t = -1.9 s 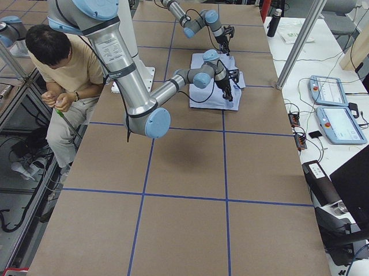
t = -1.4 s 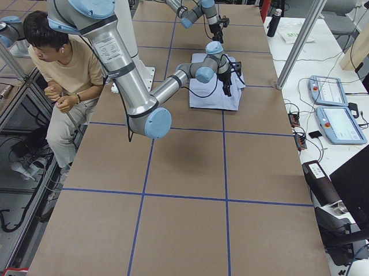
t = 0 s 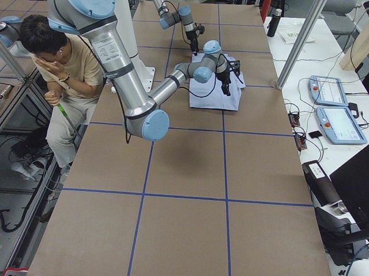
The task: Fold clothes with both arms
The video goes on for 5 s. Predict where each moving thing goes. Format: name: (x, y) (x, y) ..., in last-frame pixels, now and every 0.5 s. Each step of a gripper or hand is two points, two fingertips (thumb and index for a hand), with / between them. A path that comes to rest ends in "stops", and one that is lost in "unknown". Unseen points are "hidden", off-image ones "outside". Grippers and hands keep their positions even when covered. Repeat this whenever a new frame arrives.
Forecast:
light blue shirt: (216, 82) (216, 82) (215, 80) (215, 79) (223, 72) (229, 69) stops
human hand on the right: (46, 59)/(35, 58) (47, 66)/(36, 64) (50, 68)/(40, 67) (52, 69)/(45, 70) (53, 70)/(45, 70) (54, 70)/(47, 70) (55, 70)/(49, 71) stops
robot's left gripper: (198, 53)/(196, 57) (195, 56)/(193, 59) (194, 58)/(193, 58) (199, 53)/(199, 53) (229, 47)/(229, 47) (250, 48)/(250, 49) (250, 40)/(249, 45) (246, 34)/(243, 41) stops
robot's right gripper: (230, 84)/(229, 95) (230, 84)/(229, 96) (229, 84)/(228, 95) (228, 84)/(227, 95) (226, 83)/(225, 95) (223, 80)/(222, 92) (215, 75)/(211, 86) (202, 76)/(197, 86) (200, 81)/(196, 88) (201, 83)/(198, 89) (202, 84)/(199, 90)

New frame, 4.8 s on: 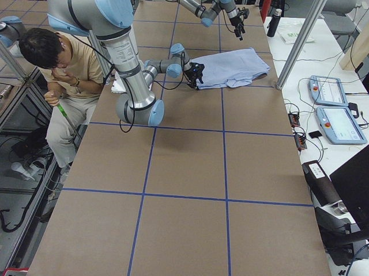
light blue shirt: (230, 69) (230, 69) (231, 69) (231, 68) (231, 68) (231, 68) (231, 68) (231, 68) (231, 68) (225, 70) (217, 72)
human hand on the left: (57, 98)/(55, 103) (57, 98)/(55, 103) (56, 98)/(55, 103) (56, 98)/(55, 103) (56, 98)/(55, 103) (56, 98)/(55, 103) (56, 98)/(55, 103) (57, 99)/(55, 103) (57, 99)/(56, 102) (57, 96)/(56, 99) (57, 91)/(56, 95)
human hand on the right: (57, 71)/(51, 71) (57, 72)/(51, 73) (57, 74)/(50, 75) (57, 75)/(50, 77) (56, 76)/(49, 77) (56, 76)/(49, 78) (56, 82)/(49, 85) (55, 91)/(49, 94) (55, 100)/(49, 104) (55, 100)/(49, 103) (55, 96)/(49, 99)
robot's left gripper: (244, 34)/(242, 41) (244, 34)/(241, 41) (243, 34)/(240, 40) (219, 36)/(218, 38) (194, 48)/(196, 48) (189, 57)/(192, 58) (190, 61)/(192, 61) (188, 61)/(190, 62) (186, 62)/(188, 63) stops
robot's right gripper: (202, 84)/(198, 90) (202, 84)/(200, 88) (201, 84)/(201, 84) (199, 81)/(199, 81) (199, 80)/(199, 80) (199, 80)/(199, 80) (199, 79)/(199, 80) (199, 80)/(199, 80) (199, 79)/(199, 80) (199, 79)/(199, 79) (196, 80)/(196, 80)

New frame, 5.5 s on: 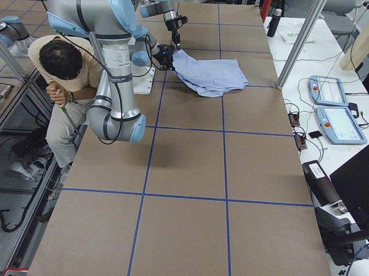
light blue shirt: (209, 75) (205, 76) (201, 78) (200, 79) (206, 79) (210, 80) stops
robot's left gripper: (180, 51)/(180, 51) (169, 40)/(169, 40) (175, 42)/(175, 42) (199, 47)/(199, 47) (217, 53)/(217, 53) (228, 60)/(228, 61) (234, 57)/(235, 61) (230, 36)/(228, 43) (224, 9)/(219, 16) outside/(211, 0) outside
robot's right gripper: (175, 71)/(175, 71) (161, 62)/(161, 62) (175, 64)/(175, 64) (199, 67)/(199, 67) (216, 77)/(216, 77) (221, 82)/(221, 82) (229, 82)/(227, 87) (237, 84)/(236, 95) (231, 111)/(236, 125) (207, 151)/(212, 169) (197, 162)/(200, 181)

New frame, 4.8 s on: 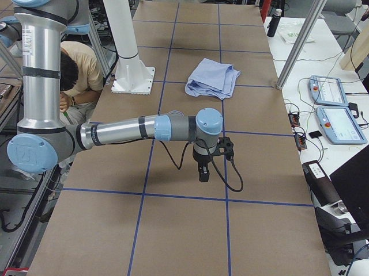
green-handled grabber stick: (72, 124) (72, 124) (72, 124) (72, 124) (72, 123) (72, 123) (72, 122) (71, 121) (56, 127) (44, 131) (45, 134)
human hand on the left: (60, 92)/(58, 95) (60, 91)/(58, 95) (59, 91)/(57, 94) (60, 91)/(58, 95) (61, 92)/(60, 96) (63, 89)/(62, 93) (65, 86)/(65, 90) (66, 84)/(67, 88) (66, 85)/(64, 89) (66, 87)/(61, 90) (65, 91)/(60, 94)
human hand on the right: (60, 95)/(53, 99) (59, 94)/(52, 98) (58, 94)/(52, 98) (59, 95)/(52, 99) (60, 97)/(54, 101) (63, 97)/(57, 103) (65, 97)/(61, 104) (66, 97)/(63, 105) (61, 94)/(57, 100) (56, 91)/(53, 96) (57, 94)/(54, 100)
robot's right gripper: (198, 160)/(202, 179) (194, 164)/(196, 184) (188, 169)/(190, 188) (185, 170)/(186, 190) (184, 170)/(185, 190) (184, 169)/(186, 189) (185, 169)/(186, 188) (186, 168)/(187, 188) (186, 167)/(188, 186) stops

